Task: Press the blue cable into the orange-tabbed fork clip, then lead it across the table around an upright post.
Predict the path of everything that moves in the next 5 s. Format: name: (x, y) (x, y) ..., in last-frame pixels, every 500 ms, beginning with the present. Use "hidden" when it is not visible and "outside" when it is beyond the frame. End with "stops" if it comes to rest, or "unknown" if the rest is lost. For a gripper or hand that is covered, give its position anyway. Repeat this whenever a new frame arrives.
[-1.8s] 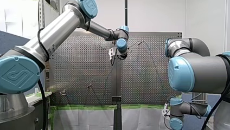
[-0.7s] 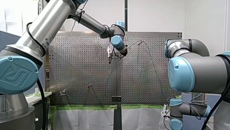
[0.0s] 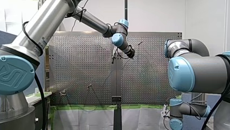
blue cable: (119, 85) (118, 104) (112, 118) (111, 120) (111, 120) (111, 120) (111, 120) (111, 120) (111, 119) (110, 117) (109, 113)
robot's left gripper: (133, 55) (134, 55) (130, 40) (132, 38) (136, 33) (135, 32) (131, 33) (129, 33) (129, 33) (128, 35) (128, 35)
robot's right gripper: (177, 114) (177, 114) (176, 114) (175, 114) (175, 113) (174, 114) (174, 114) (173, 114) (169, 108) (166, 98) (161, 86)

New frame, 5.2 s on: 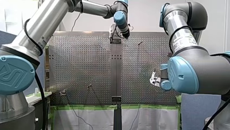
blue cable: (109, 111) (109, 108) (110, 105) (111, 103) (112, 101) (112, 99) (111, 98) (111, 98) (111, 98) (110, 97) (109, 96)
robot's left gripper: (127, 35) (127, 40) (128, 40) (128, 41) (129, 43) (134, 46) (136, 46) (135, 50) (135, 49) (132, 46) (128, 46)
robot's right gripper: (161, 81) (160, 71) (157, 62) (158, 55) (158, 48) (156, 46) (150, 43) (147, 43) (145, 42) (143, 40) (143, 40)

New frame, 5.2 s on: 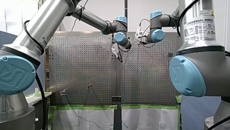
blue cable: (109, 96) (109, 93) (109, 86) (109, 84) (110, 84) (112, 84) (113, 84) (114, 82) (115, 80) (115, 78) (116, 76)
robot's left gripper: (129, 46) (126, 44) (127, 34) (129, 34) (132, 38) (134, 42) (134, 47) (132, 51) (131, 52) stops
robot's right gripper: (143, 40) (143, 40) (145, 38) (149, 31) (153, 31) (157, 37) (158, 45) (160, 54) (161, 66) (164, 75) (168, 84)

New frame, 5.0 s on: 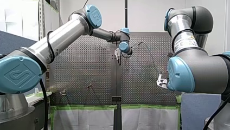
robot's left gripper: (130, 52) (130, 52) (130, 52) (130, 52) (129, 52) (129, 53) (128, 58) (127, 65) (125, 70) (125, 68) (125, 65)
robot's right gripper: (168, 84) (171, 93) (174, 103) (177, 114) (178, 125) (175, 122) (174, 114) stops

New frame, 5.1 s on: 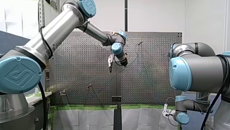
robot's left gripper: (125, 64) (129, 45) (133, 29) (137, 36) (135, 39) (133, 40) (131, 41) (131, 41) (125, 38) (122, 31) (119, 23)

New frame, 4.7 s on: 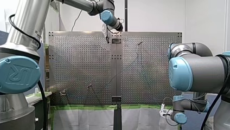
robot's left gripper: (121, 28) (118, 20) (117, 25) (115, 37) (114, 42) (112, 48) (109, 57) (108, 59) stops

